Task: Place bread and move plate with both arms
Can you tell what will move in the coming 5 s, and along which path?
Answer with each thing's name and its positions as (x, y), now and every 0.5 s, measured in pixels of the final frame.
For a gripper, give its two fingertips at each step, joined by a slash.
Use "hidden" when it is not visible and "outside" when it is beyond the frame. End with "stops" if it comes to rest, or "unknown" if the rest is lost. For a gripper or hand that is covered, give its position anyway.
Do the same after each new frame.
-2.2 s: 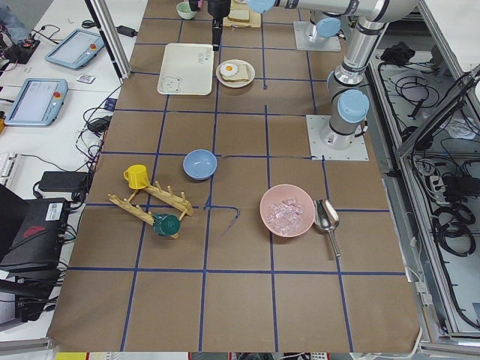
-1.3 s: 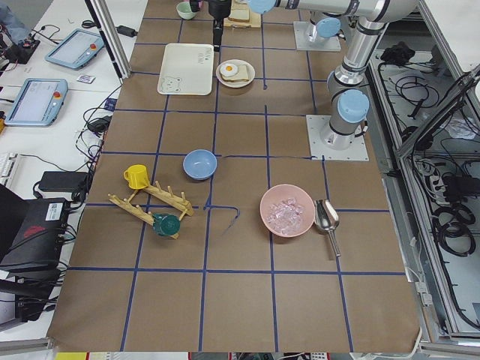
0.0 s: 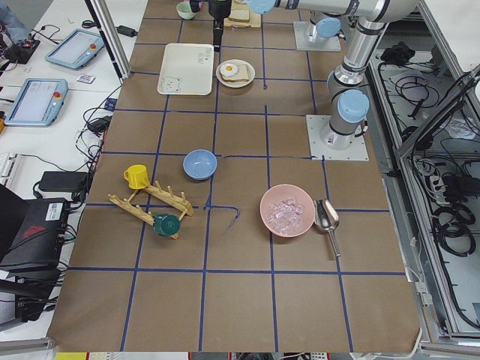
robot's right gripper: outside outside outside outside outside (225, 6)/(230, 0) (225, 16)/(230, 10) (227, 19)/(232, 12) (229, 20)/(232, 15) stops

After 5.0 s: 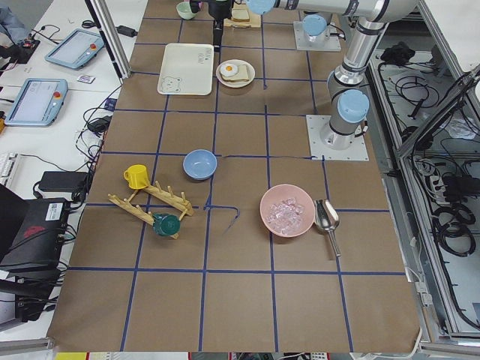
plain bread slice: (239, 15) (239, 13) (236, 16) (232, 20) (231, 28) (233, 44) (234, 56) (234, 59) (233, 63) (232, 66) (232, 67)
robot's right gripper: (230, 19)/(231, 18) (228, 15)/(229, 14) (228, 3)/(228, 2) (221, 3)/(222, 2) (220, 22)/(221, 22) (222, 43)/(224, 42) (227, 50)/(228, 49) (227, 54)/(228, 53) (225, 58)/(226, 57) (220, 62)/(230, 55) (216, 53)/(228, 44)

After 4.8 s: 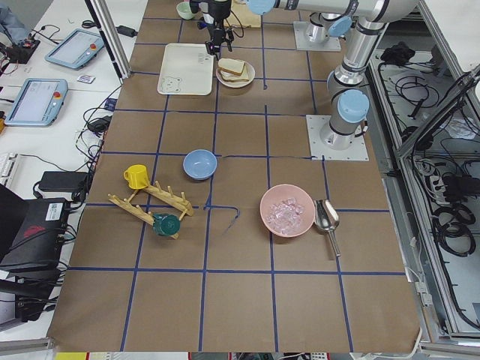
robot's left gripper: (217, 52)/(218, 36) (217, 53)/(218, 37) (220, 60)/(220, 43) (223, 72)/(222, 55) (231, 79)/(229, 64) (236, 89)/(234, 74) (238, 93)/(235, 80) (240, 92)/(238, 84) (239, 90)/(238, 86) (239, 85)/(238, 84) (232, 78)/(232, 77)
robot's right gripper: (218, 61)/(231, 52) (212, 36)/(222, 27) (216, 8)/outside (220, 2)/outside outside outside outside stops

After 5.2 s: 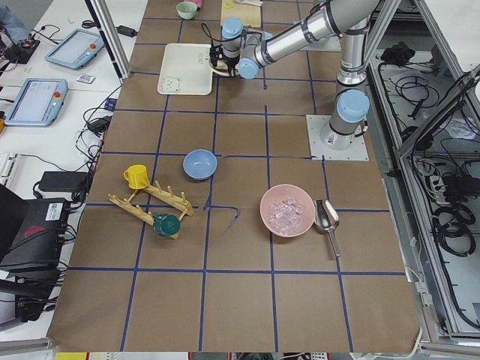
plain bread slice: (225, 58) (209, 47) (188, 42) (180, 50) (179, 57) stops
round cream plate: (228, 64) (212, 53) (191, 49) (183, 57) (182, 65) stops
bread slice with fried egg: (228, 63) (212, 53) (191, 48) (183, 56) (182, 64) stops
robot's left gripper: (231, 77)/(231, 76) (217, 66)/(217, 65) (195, 61)/(195, 60) (186, 71)/(186, 70) (187, 78)/(187, 77) (186, 76)/(184, 68) (190, 62)/(188, 48) (198, 49)/(200, 35) (215, 49)/(217, 34) stops

